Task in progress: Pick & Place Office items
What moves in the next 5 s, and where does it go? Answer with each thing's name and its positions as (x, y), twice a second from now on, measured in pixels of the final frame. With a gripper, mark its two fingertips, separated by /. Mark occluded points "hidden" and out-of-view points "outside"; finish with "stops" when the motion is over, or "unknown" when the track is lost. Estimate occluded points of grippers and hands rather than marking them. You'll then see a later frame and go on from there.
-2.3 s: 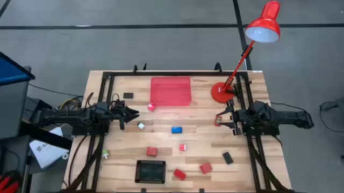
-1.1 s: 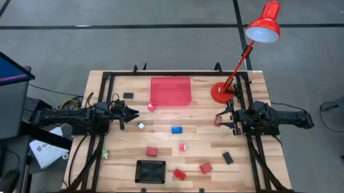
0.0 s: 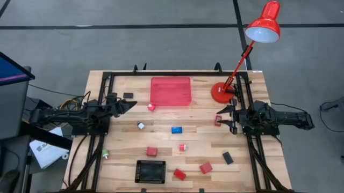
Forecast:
white cube charger: (141, 126) (141, 126) (141, 126) (141, 126) hidden hidden hidden hidden hidden (160, 116) hidden
robot's left gripper: (138, 102)/(137, 103) (140, 101)/(140, 101) (144, 110)/(144, 110) (147, 103)/(146, 105) (146, 114)/(145, 123) (143, 125)/(137, 133) (144, 121)/(141, 128) (141, 124)/(138, 129) (142, 125)/(141, 128) (164, 101)/(165, 103) (163, 84)/(166, 84)
robot's right gripper: (216, 121)/(216, 114) (222, 116)/(220, 109) (242, 82)/(238, 80) (252, 84)/(245, 82) (226, 85)/(225, 79) (222, 90)/(224, 82) (222, 93)/(224, 85) (223, 94)/(224, 86) (222, 94)/(223, 86) (219, 92)/(220, 84) (220, 88)/(222, 81)

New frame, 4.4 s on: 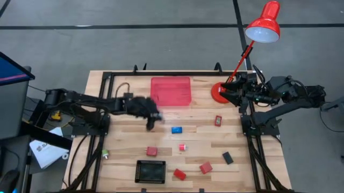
white cube charger: (160, 116) hidden hidden hidden hidden (160, 87) stops
robot's left gripper: (163, 112)/(164, 116) (163, 82)/(166, 83) (158, 82)/(162, 82) (154, 83)/(158, 83) (156, 82)/(160, 82) (158, 78)/(163, 79) (150, 87)/(153, 93) (143, 110)/(149, 116) (142, 106)/(150, 112) (146, 107)/(154, 111) (145, 105)/(154, 109)

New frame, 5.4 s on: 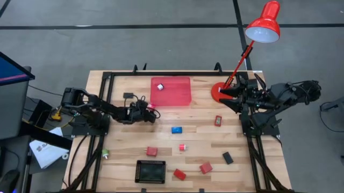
pink cube charger: (152, 107) (151, 108) (152, 113) (156, 102) (158, 88) hidden hidden hidden (159, 94) stops
robot's left gripper: (147, 106)/(154, 110) (148, 106)/(153, 108) (150, 112)/(155, 114) (156, 103)/(161, 106) (158, 85)/(163, 88) (162, 88)/(167, 92) (157, 89)/(163, 92) (158, 88)/(164, 91) (160, 82)/(166, 86) (151, 109)/(152, 117) (149, 139)/(147, 149)

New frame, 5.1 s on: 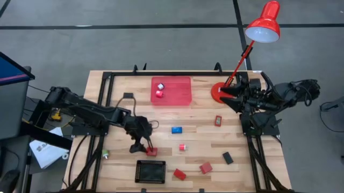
dark red wall charger: (152, 152) (152, 152) (151, 152) (152, 150) (155, 143) (157, 138) (157, 136) (161, 135) (167, 132) (177, 96) (176, 91)
robot's left gripper: (149, 142)/(147, 152) (152, 150)/(148, 160) (151, 150)/(148, 159) (149, 149)/(147, 159) (153, 142)/(152, 151) (154, 134)/(156, 143) (156, 132)/(158, 140) (157, 135)/(157, 139) (167, 131)/(167, 134) (176, 95)/(177, 96) (169, 80)/(171, 81)

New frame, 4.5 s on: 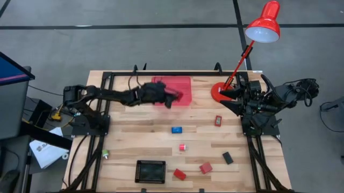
dark red wall charger: (177, 96) (176, 91) (174, 87) (171, 87) (168, 87) stops
robot's left gripper: (176, 95)/(177, 96) (169, 80)/(171, 81) (171, 85)/(173, 86) (165, 82)/(168, 83) (166, 83)/(169, 83) (167, 82)/(170, 82) (168, 82)/(172, 82) (180, 108)/(180, 111) (159, 131)/(161, 135) (153, 114)/(155, 119) (146, 111)/(148, 116)
robot's right gripper: (220, 101)/(220, 93) (220, 100)/(220, 91) (220, 99)/(221, 91) (220, 99)/(221, 91) (220, 99)/(221, 91) (220, 99)/(221, 91) (220, 99)/(221, 91) (220, 102)/(221, 94) (218, 109)/(220, 103) (209, 143)/(209, 133) (185, 147)/(187, 139)

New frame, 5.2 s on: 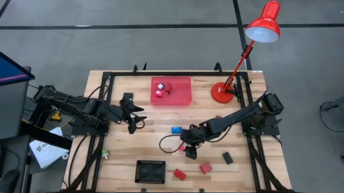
red and white cube charger: (183, 147) (180, 141) (177, 135) (174, 129) hidden hidden (176, 85) stops
robot's right gripper: (183, 151)/(185, 143) (182, 153)/(184, 145) (182, 148)/(183, 144) (173, 129)/(176, 125) (179, 83)/(183, 82) (177, 89)/(181, 86) (177, 87)/(180, 84) (185, 98)/(188, 93) (210, 127)/(215, 123) (216, 161)/(217, 154) (209, 171)/(207, 163)

